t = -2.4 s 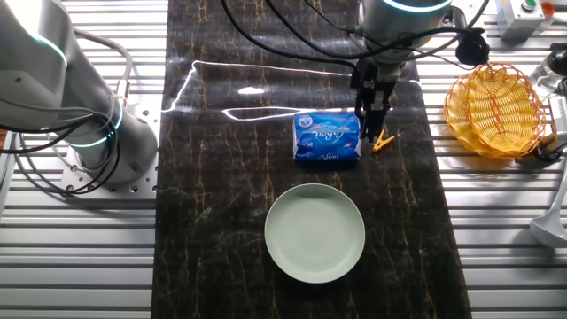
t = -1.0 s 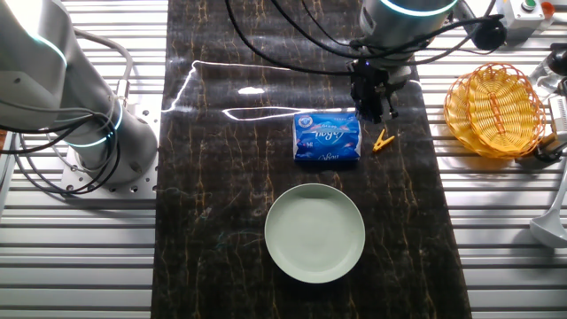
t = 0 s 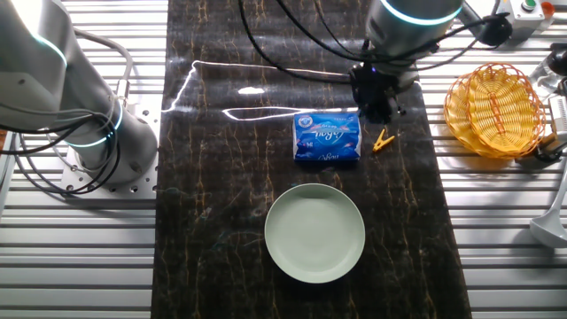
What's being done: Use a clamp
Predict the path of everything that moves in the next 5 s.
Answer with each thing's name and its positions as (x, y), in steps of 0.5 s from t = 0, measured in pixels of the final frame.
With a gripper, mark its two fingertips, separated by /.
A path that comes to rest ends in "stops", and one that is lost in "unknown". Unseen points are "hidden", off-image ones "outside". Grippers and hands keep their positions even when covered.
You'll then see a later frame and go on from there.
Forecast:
gripper: (364, 117)/(365, 118) (380, 130)/(392, 142) (401, 128)/(414, 142) (390, 120)/(409, 140) (390, 121)/(410, 139) (391, 120)/(411, 139) (381, 120)/(400, 139) (380, 124)/(399, 142) (379, 126)/(399, 143) (378, 126)/(398, 143) (379, 130)/(393, 141)

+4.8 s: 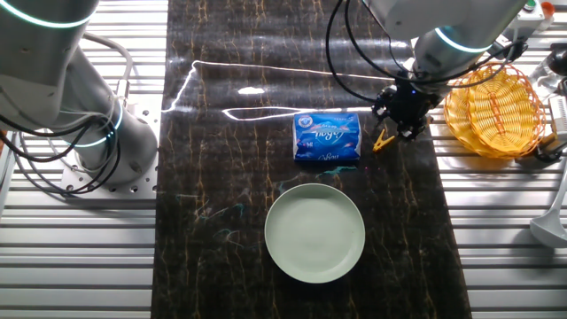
yellow clothespin clamp: (382, 142) (382, 142) (382, 142) (381, 140) (384, 141) (389, 148) (393, 160) (388, 171) (373, 178) (366, 179) (358, 179)
gripper: (378, 129)/(394, 142) (380, 131)/(393, 141) (379, 132)/(392, 142) (381, 134)/(389, 140) (385, 136)/(389, 139) (395, 145)/(399, 148) (398, 155)/(403, 158) (396, 166)/(400, 169) (379, 170)/(382, 174) (371, 169)/(374, 173) (367, 171)/(370, 175)

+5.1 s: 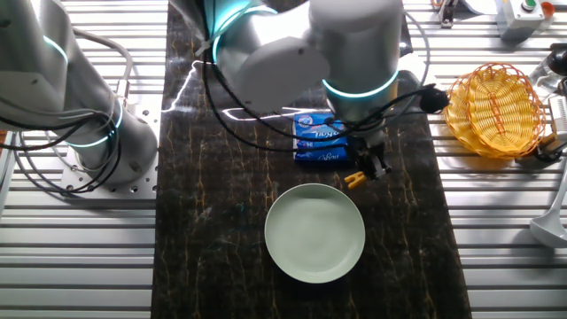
yellow clothespin clamp: (357, 179) (357, 181) (356, 184) (356, 187) (358, 187) (362, 189) (364, 193) (366, 200) (365, 205) (367, 209) (367, 213)
gripper: (367, 171)/(370, 175) (368, 173)/(370, 177) (365, 176)/(366, 180) (368, 180)/(370, 184) (369, 178)/(371, 183) (374, 181)/(376, 186) (373, 185)/(376, 189) (373, 191)/(377, 195) (371, 193)/(375, 196) (371, 197)/(376, 200) (370, 200)/(375, 202)

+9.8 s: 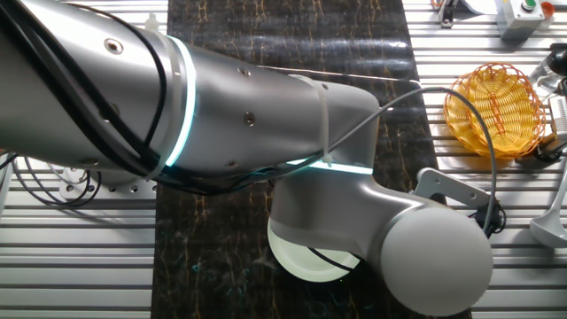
pale green plate: (317, 232) (317, 232) (316, 232) (317, 232) (318, 225) (318, 218) stops
gripper: (372, 208)/(377, 210) (371, 209)/(376, 211) (370, 209)/(375, 211) (370, 209)/(375, 211) (368, 208)/(377, 212) (368, 208)/(377, 212) (364, 207)/(380, 213) (363, 202)/(382, 210) (367, 177)/(389, 191) (383, 135)/(389, 142) (385, 113)/(385, 113)

